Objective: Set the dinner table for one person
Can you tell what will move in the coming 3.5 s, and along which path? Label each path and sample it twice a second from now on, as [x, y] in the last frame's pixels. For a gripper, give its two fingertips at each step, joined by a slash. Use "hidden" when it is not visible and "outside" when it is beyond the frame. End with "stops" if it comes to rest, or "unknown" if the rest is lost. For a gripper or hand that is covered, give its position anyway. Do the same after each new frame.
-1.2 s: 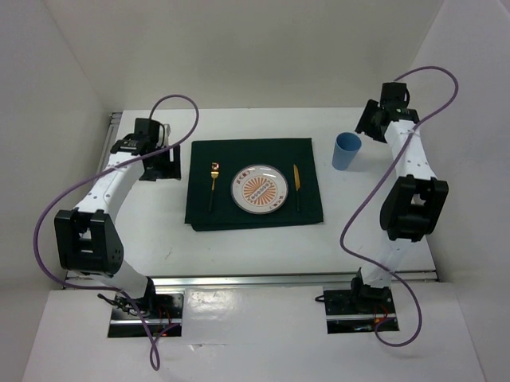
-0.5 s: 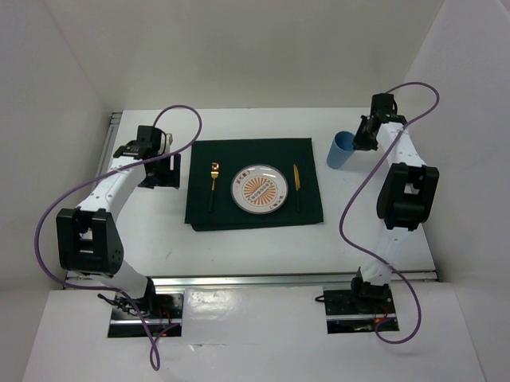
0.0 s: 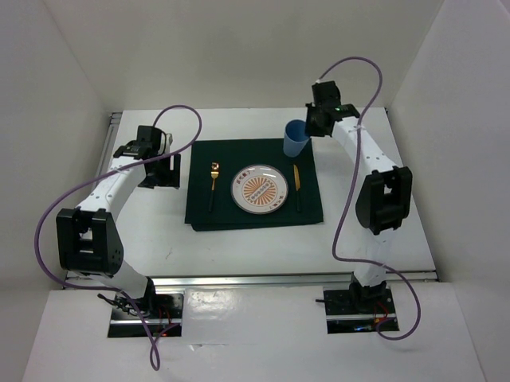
robot's left gripper: [155, 187]/[177, 187] [154, 185]/[176, 185] [154, 186]/[176, 186] [154, 186]/[176, 186] [146, 188]/[169, 188] [131, 193]/[155, 192] [125, 203]/[150, 201] [125, 203]/[149, 201]
robot's right gripper: [311, 133]/[311, 133] [305, 136]/[305, 136] [300, 137]/[312, 138] [297, 121]/[316, 122] [354, 145]/[381, 156] [349, 191]/[372, 208] [351, 199]/[372, 219] [356, 203]/[375, 225]

